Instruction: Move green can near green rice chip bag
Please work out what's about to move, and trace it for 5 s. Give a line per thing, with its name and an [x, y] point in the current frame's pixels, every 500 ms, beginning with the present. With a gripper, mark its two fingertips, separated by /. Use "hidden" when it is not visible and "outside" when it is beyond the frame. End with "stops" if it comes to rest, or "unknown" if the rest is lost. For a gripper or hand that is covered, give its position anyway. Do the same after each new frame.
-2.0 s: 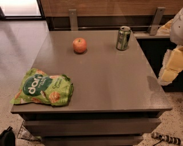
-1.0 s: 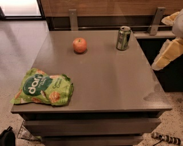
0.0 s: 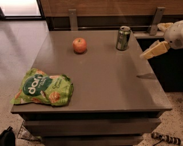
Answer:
green soda can: [123, 38] [123, 38] [123, 38] [123, 38] [123, 38] [123, 38] [123, 36] [123, 36] [124, 36] [124, 36] [127, 36]
robot gripper: [142, 57]/[158, 26] [138, 60]/[157, 33] [137, 60]/[160, 36] [134, 54]/[156, 33] [126, 45]/[146, 28] [119, 38]/[136, 25] [118, 33]/[128, 26] [118, 33]/[128, 26] [118, 33]/[128, 26] [118, 33]/[129, 26] [122, 33]/[133, 26]

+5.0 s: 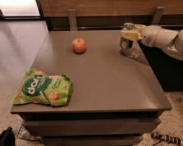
green soda can: [127, 36] [128, 48] [120, 72] [116, 75] [112, 77] [106, 75] [101, 73] [100, 76] [99, 78] stops
robot gripper: [122, 33]/[133, 26] [121, 45]/[133, 35] [112, 72]/[122, 58] [108, 76]/[119, 61] [104, 78]/[115, 62] [97, 76]/[108, 60] [93, 74]/[104, 58] [91, 76]/[103, 62] [90, 78]/[102, 64] [90, 78]/[102, 64] [88, 86]/[106, 63]

